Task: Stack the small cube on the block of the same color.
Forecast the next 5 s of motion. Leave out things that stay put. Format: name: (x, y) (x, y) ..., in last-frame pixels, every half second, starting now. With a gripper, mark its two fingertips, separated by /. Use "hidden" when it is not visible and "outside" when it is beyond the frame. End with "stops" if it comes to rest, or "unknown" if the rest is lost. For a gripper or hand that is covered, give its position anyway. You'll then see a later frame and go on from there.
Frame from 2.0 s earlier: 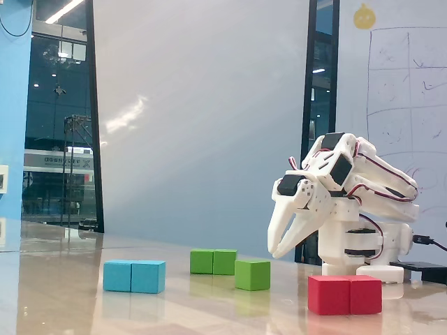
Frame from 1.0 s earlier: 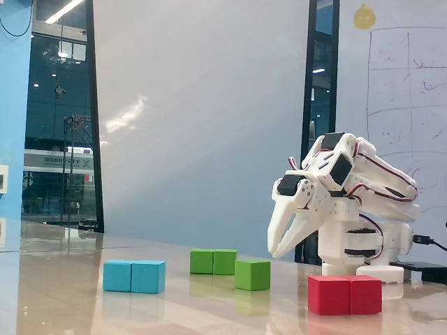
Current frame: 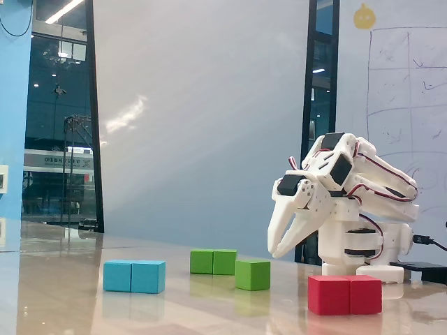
gripper: (276, 255)/(276, 255) (276, 255)/(276, 255) (263, 220)/(263, 220) (263, 236)/(263, 236) (256, 242)/(256, 242) (256, 242)/(256, 242) (256, 243)/(254, 243) (267, 250)/(226, 255) (273, 260)/(230, 273) (266, 269)/(223, 281) (266, 272)/(247, 277)

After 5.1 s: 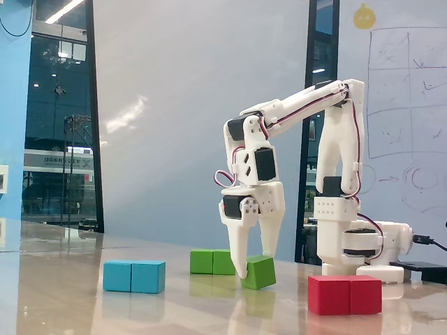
small green cube: (257, 272) (235, 257) (203, 227) (207, 223) (213, 235) (212, 238) stops
gripper: (266, 272)/(248, 277) (245, 262)/(225, 264) (209, 225)/(189, 223) (217, 226)/(198, 226) (223, 237)/(205, 238) (223, 238)/(204, 239) (223, 237)/(194, 240) (220, 239)/(182, 244) (246, 250)/(209, 257) (277, 265)/(249, 257) (279, 264)/(279, 264)

